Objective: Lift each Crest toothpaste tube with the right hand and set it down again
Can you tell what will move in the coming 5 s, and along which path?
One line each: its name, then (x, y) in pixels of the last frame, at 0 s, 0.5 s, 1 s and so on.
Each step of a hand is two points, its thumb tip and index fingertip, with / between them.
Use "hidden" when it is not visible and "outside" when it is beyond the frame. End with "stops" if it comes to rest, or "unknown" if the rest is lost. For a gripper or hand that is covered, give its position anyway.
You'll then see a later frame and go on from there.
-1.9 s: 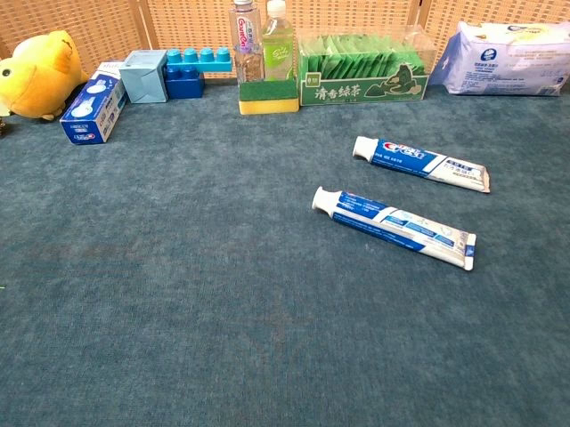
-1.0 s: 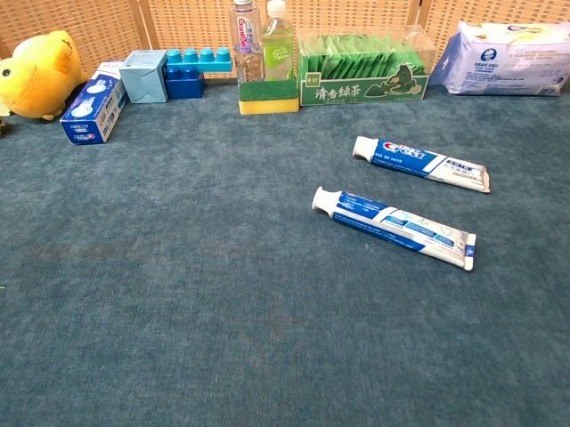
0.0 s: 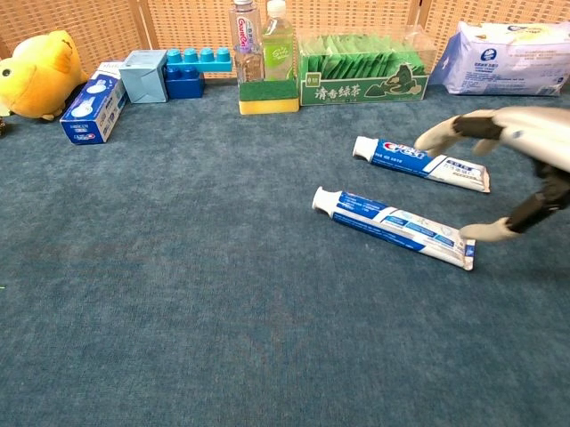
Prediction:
blue and white Crest toothpaste tube: (395, 227) (395, 227) (395, 227) (396, 225) (396, 224) (396, 224) (397, 224) (396, 221) (417, 199) (446, 187) (427, 189)
left robot hand: outside outside outside outside outside outside outside outside outside (0, 126)/(41, 84) (109, 148)/(150, 102)
right robot hand: (461, 232)/(417, 147) (419, 239)/(377, 160) (412, 248)/(370, 170) (420, 237)/(381, 168) (413, 235)/(377, 186) (399, 239)/(371, 204) (406, 239)/(382, 208) (404, 235)/(388, 205) (418, 213)/(410, 182) (446, 204)/(442, 166) (427, 206)/(424, 167)

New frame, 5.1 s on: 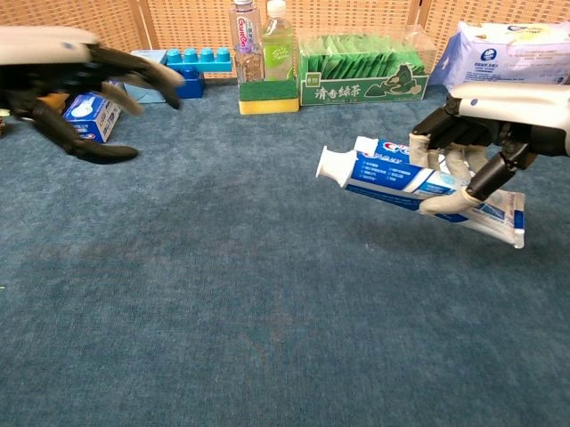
blue and white Crest toothpaste tube: (421, 190) (415, 183) (409, 190) (396, 195) (384, 195) (379, 197) (377, 200) (377, 202) (377, 204) (376, 197) (389, 199)
left robot hand: (136, 154)/(177, 107) (221, 172)/(268, 123) (234, 171)/(278, 123) (240, 174)/(283, 126) (257, 180)/(297, 134) (271, 182)/(304, 145) (276, 181)/(302, 150) (278, 171)/(300, 148) (273, 167)/(294, 149) (265, 159)/(286, 139) (248, 141)/(266, 133)
right robot hand: (421, 207)/(419, 167) (413, 199)/(413, 160) (407, 205)/(406, 166) (395, 211)/(394, 171) (384, 212)/(381, 171) (379, 214)/(376, 173) (377, 218)/(374, 176) (378, 222)/(375, 179) (380, 224)/(377, 182) (379, 216)/(378, 173) (393, 222)/(392, 173)

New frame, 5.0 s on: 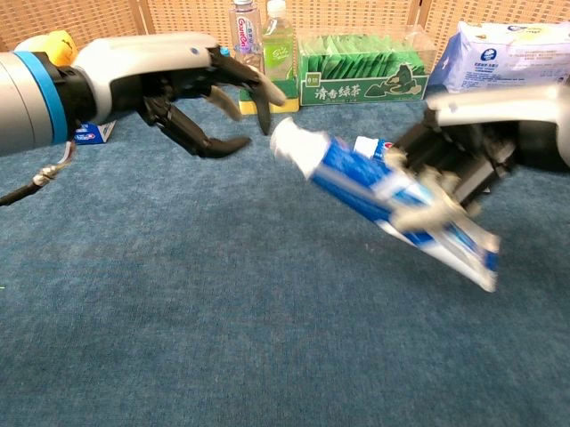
blue and white Crest toothpaste tube: (389, 199) (394, 205) (395, 197) (388, 206) (387, 207) (382, 205) (436, 200) (510, 203) (536, 255) (545, 295) (549, 307)
left robot hand: (248, 141)/(266, 133) (246, 125)/(274, 111) (251, 160)/(296, 93) (259, 165)/(302, 91) (251, 162)/(291, 88) (249, 160)/(292, 85) (200, 112)/(240, 29) (57, 71)/(60, 16) outside outside outside
right robot hand: (393, 222)/(392, 173) (394, 222)/(391, 176) (393, 213)/(394, 171) (384, 222)/(384, 177) (382, 223)/(382, 176) (374, 222)/(372, 171) (426, 214)/(424, 168) (515, 218)/(513, 181) (558, 226)/(533, 197) (558, 202)/(517, 152) (495, 176)/(460, 111)

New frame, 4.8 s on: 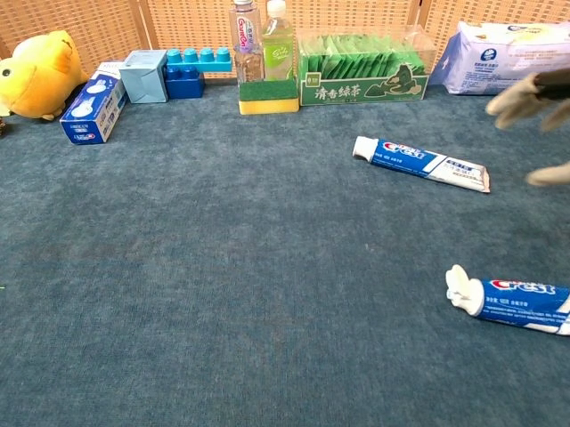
blue and white Crest toothpaste tube: (422, 164) (422, 164) (422, 164) (421, 164) (415, 176) (414, 178) (414, 178) (415, 179) (399, 174) (413, 167) (425, 178)
right robot hand: (528, 179)/(489, 110) (434, 170)/(408, 113) (407, 168)/(393, 131) (399, 163)/(394, 141) (396, 180)/(389, 158) (412, 177)/(404, 159) (420, 184)/(411, 161) (426, 189)/(415, 163) (404, 181)/(399, 157) (411, 173)/(411, 147) (423, 184)/(422, 154)

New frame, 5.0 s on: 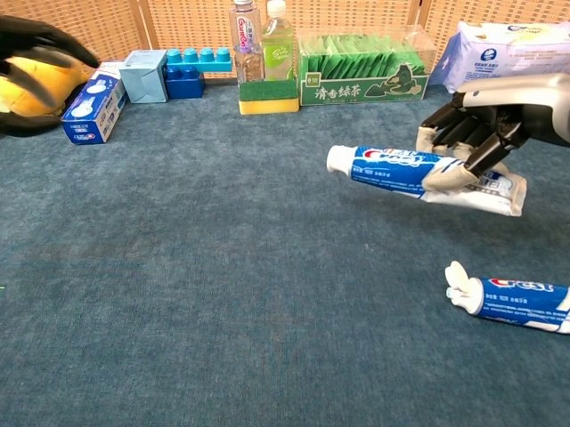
blue and white Crest toothpaste tube: (427, 178) (407, 182) (382, 181) (370, 180) (368, 181) (370, 186) (374, 201) (374, 215) (370, 213) (364, 203) (360, 198)
left robot hand: (61, 120)/(97, 65) (170, 142)/(208, 86) (227, 161)/(264, 110) (249, 169)/(285, 121) (258, 166)/(288, 131) (263, 155)/(288, 128) (260, 148)/(288, 131) (265, 146)/(294, 132) (261, 149)/(296, 118) (255, 161)/(296, 116) (255, 173)/(294, 128)
right robot hand: (424, 183)/(423, 154) (405, 190)/(404, 159) (381, 188)/(380, 158) (369, 186)/(370, 157) (367, 188)/(368, 160) (372, 193)/(370, 164) (376, 209)/(372, 176) (375, 224)/(371, 188) (370, 221)/(368, 187) (364, 211)/(364, 180) (359, 207)/(358, 176)

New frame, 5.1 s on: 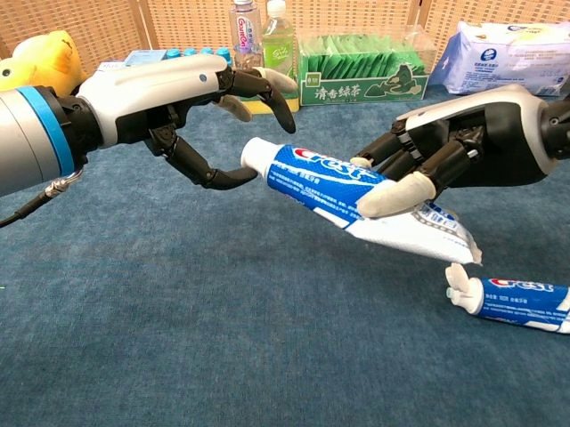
blue and white Crest toothpaste tube: (360, 199) (369, 214) (372, 225) (371, 232) (378, 246) (377, 245) (423, 180) (456, 158) (460, 183) stops
left robot hand: (256, 172)/(292, 131) (257, 151)/(289, 134) (261, 147)/(294, 129) (264, 147)/(297, 124) (256, 148)/(290, 124) (250, 142)/(287, 111) (115, 68)/(154, 22) (0, 62)/(4, 20) outside outside outside
right robot hand: (358, 208)/(357, 177) (365, 222)/(362, 188) (370, 236)/(362, 196) (370, 247)/(362, 204) (374, 255)/(364, 212) (373, 254)/(364, 212) (419, 189)/(413, 155) (464, 158)/(454, 128) (505, 140)/(477, 110) (568, 93)/(549, 61) outside

